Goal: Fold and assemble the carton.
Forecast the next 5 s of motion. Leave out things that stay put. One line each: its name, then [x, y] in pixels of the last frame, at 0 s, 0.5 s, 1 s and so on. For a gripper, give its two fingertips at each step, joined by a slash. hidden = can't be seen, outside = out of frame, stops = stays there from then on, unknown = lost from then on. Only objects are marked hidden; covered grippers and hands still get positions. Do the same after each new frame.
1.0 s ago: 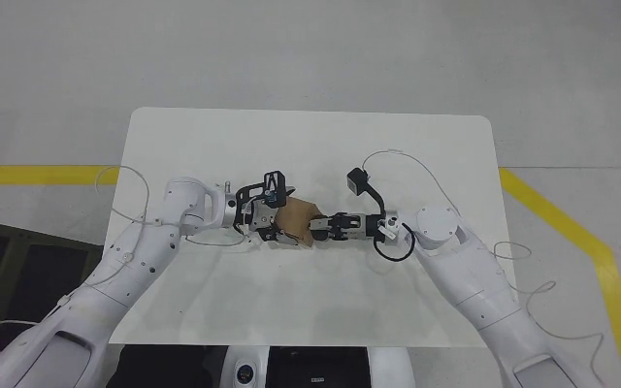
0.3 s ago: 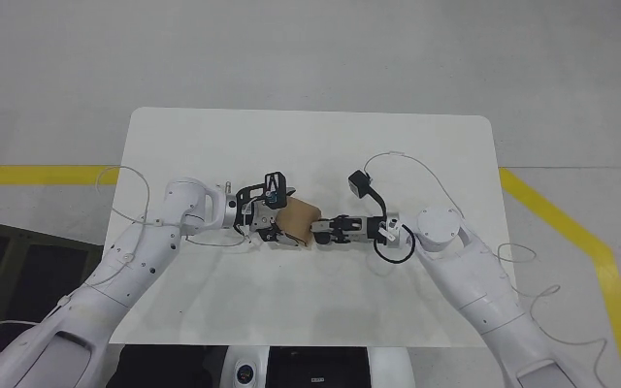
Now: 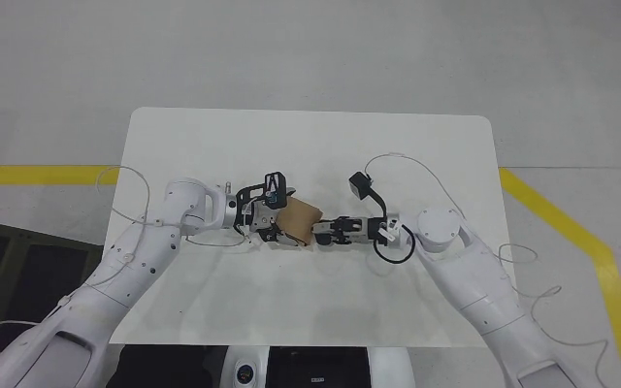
robot's left gripper: [293, 192]/[296, 247] [293, 192]/[296, 247] [293, 192]/[296, 248] [294, 192]/[296, 248] [293, 192]/[296, 248] [294, 193]/[296, 249] [294, 194]/[296, 250] [294, 194]/[296, 249] [294, 194]/[297, 249] [295, 193]/[298, 248] [287, 174]/[292, 230]
robot's right gripper: [311, 228]/[314, 231] [314, 231]/[316, 234] [316, 231]/[318, 234] [311, 227]/[314, 230] [311, 226]/[314, 228] [311, 227]/[314, 229] [308, 223]/[312, 227] [313, 228]/[316, 231] [310, 234]/[310, 234] [311, 229]/[311, 229] [330, 204]/[335, 209]

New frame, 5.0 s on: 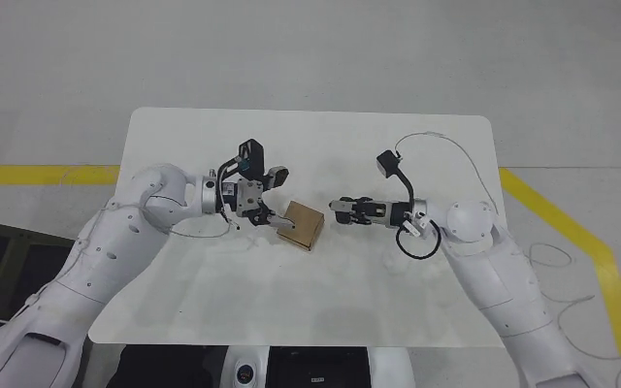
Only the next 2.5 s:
robot's left gripper: [287, 174]/[292, 230] [242, 115]/[264, 161] [218, 81]/[248, 132] [210, 61]/[242, 115] stops
robot's right gripper: [330, 204]/[335, 209] [363, 167]/[378, 155] [403, 123]/[434, 103] [412, 109]/[446, 84] stops

